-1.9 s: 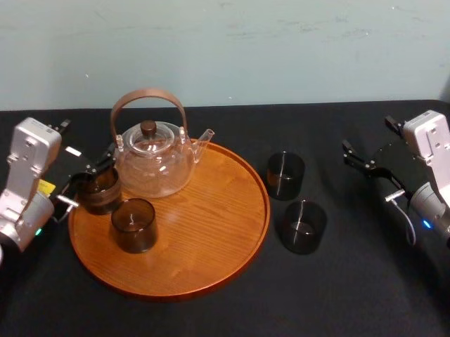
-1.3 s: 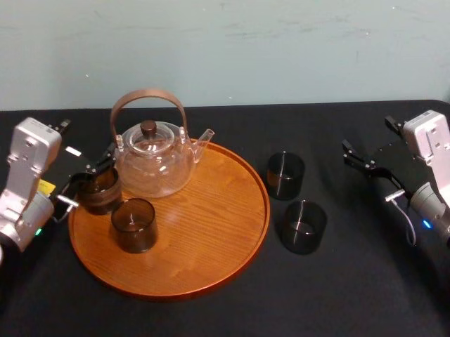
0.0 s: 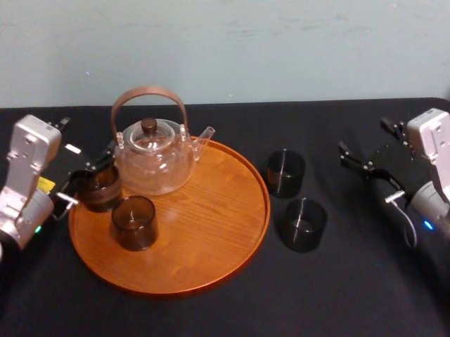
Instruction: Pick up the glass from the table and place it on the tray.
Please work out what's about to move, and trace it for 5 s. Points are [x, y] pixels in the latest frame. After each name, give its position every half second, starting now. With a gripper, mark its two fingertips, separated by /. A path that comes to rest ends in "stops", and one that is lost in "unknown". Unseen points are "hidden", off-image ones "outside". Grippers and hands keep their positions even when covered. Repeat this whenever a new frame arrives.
robot's right gripper: [343, 140]/[382, 119] [331, 174]/[370, 147] [308, 213]/[344, 184] [304, 226]/[339, 199] [305, 234]/[340, 207] [308, 232]/[342, 208] [295, 229]/[328, 204] [286, 228]/[318, 204] [279, 225]/[310, 200] stops

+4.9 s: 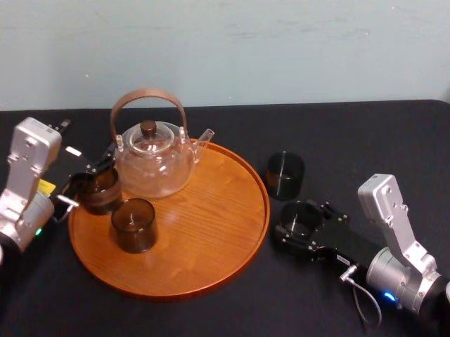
smoky glass cup: [300, 227] [290, 217] [239, 213] [215, 220] [210, 229] [208, 234] stops
robot's right gripper: [278, 222]/[307, 200] [267, 214]/[295, 189] [217, 216]/[244, 185] [189, 223]/[214, 191] [189, 231]/[214, 201] [188, 234]/[215, 201] [191, 223]/[220, 190] [227, 196]/[259, 162] [284, 183]/[318, 159] [298, 177]/[332, 158] [286, 173]/[319, 154]

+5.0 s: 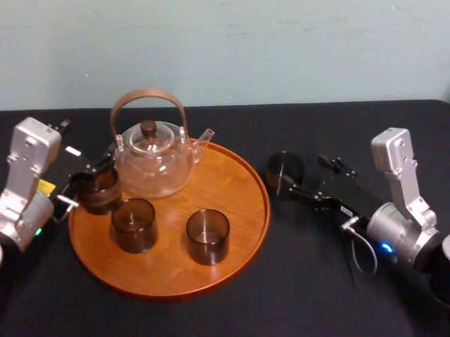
smoky glass cup: [285, 175] [284, 175] [283, 176] [283, 174] [285, 169] [288, 163] [270, 155] [254, 154] [238, 162] [229, 172] [228, 177]
robot's right gripper: [286, 173]/[319, 154] [277, 172]/[308, 153] [270, 170]/[301, 151] [268, 170]/[299, 152] [270, 169]/[298, 152] [274, 159]/[303, 142] [260, 150]/[289, 129] [237, 153]/[265, 130] [224, 162]/[250, 137] [215, 174]/[241, 148] [214, 178]/[239, 152]

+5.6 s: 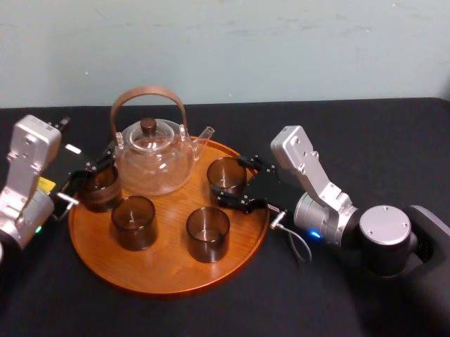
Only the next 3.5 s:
robot's right gripper: [212, 183]/[237, 158] [213, 185]/[238, 160] [212, 187]/[240, 159] [216, 168]/[245, 140] [235, 149]/[266, 121] [298, 135]/[334, 112] [342, 138]/[381, 119] [340, 138]/[379, 119]

